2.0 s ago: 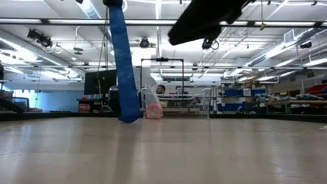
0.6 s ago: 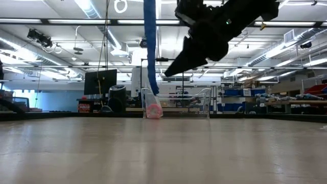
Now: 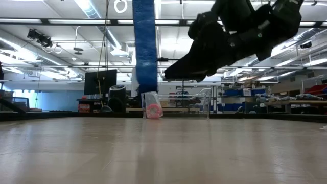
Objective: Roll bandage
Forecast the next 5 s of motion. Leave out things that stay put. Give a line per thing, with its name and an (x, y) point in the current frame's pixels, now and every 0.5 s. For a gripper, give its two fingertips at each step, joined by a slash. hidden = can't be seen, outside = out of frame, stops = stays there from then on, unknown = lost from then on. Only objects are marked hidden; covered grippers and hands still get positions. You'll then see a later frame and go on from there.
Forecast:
blue bandage: (146, 46) (148, 46) (150, 47) (157, 58) (173, 62) (179, 62) (180, 62) (179, 62) (174, 62) (166, 62) (161, 62)
robot's right gripper: (165, 72)/(165, 75) (166, 67)/(165, 72) (167, 66)/(165, 72) (169, 62)/(166, 68) (179, 21)/(177, 25) outside outside outside outside outside outside

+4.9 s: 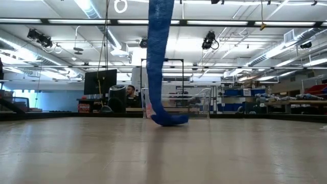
blue bandage: (159, 62) (165, 61) (170, 61) (170, 52) (170, 42) (170, 39) (169, 39) (168, 38) (168, 35) (165, 18) (165, 13)
robot's left gripper: outside outside outside outside outside outside outside outside outside outside (158, 22)/(158, 22)
robot's right gripper: outside outside outside (187, 37)/(185, 40) (165, 44)/(166, 44) (169, 49)/(171, 48) (167, 57)/(169, 54) (169, 62)/(172, 59) (171, 60)/(172, 59) outside outside

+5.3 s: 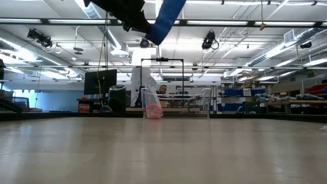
blue bandage: (166, 20) (169, 25) (162, 14) (155, 5) hidden hidden (75, 12) (131, 28) (146, 21) (146, 11) hidden
robot's left gripper: (155, 33)/(155, 33) (157, 39)/(157, 39) (158, 19)/(157, 18) outside outside outside outside outside outside outside outside
robot's right gripper: outside outside outside outside outside (181, 2)/(183, 5) outside outside outside outside outside

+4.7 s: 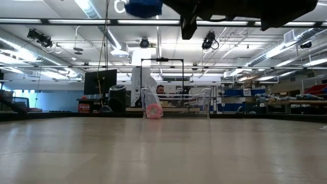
blue bandage: (144, 8) hidden hidden hidden (156, 1) hidden hidden hidden hidden hidden hidden
robot's left gripper: outside outside outside (137, 9)/(137, 8) outside outside outside outside outside outside outside

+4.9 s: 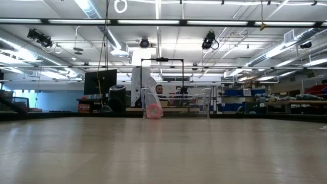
robot's right gripper: outside outside outside outside outside outside outside outside (179, 12)/(179, 12) outside outside

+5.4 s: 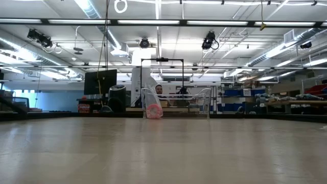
robot's right gripper: outside outside outside outside outside outside outside outside/(170, 9) outside outside outside

